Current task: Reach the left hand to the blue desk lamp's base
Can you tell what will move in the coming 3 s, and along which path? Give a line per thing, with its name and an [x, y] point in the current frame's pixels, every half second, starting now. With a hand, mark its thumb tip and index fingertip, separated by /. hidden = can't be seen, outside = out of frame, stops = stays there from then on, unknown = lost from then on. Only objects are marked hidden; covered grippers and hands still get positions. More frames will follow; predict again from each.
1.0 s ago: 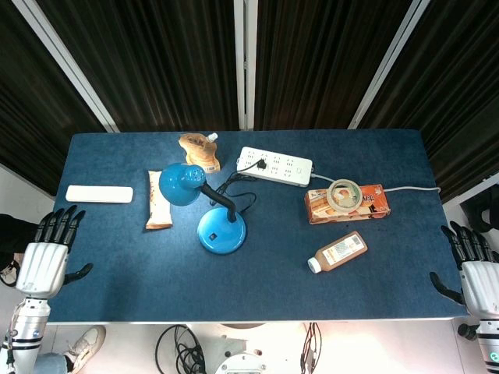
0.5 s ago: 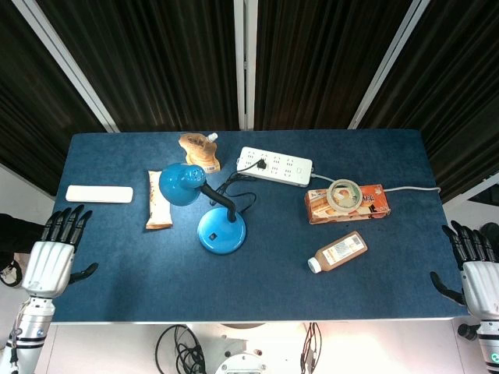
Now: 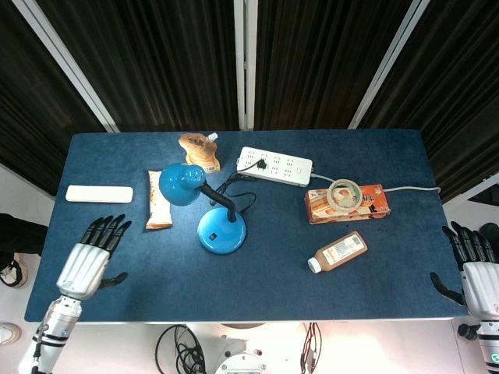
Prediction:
left robot hand: [126, 273]/[130, 221] [180, 282]/[197, 233] [199, 281]/[221, 236] [201, 274]/[219, 236] [199, 274]/[218, 237] [203, 275]/[220, 238] [197, 271]/[216, 234]
right robot hand: [433, 273]/[444, 227] [435, 273]/[447, 227] [444, 273]/[458, 225] [448, 272]/[462, 224] [445, 271]/[459, 224] [447, 272]/[462, 225] [449, 272]/[465, 225]

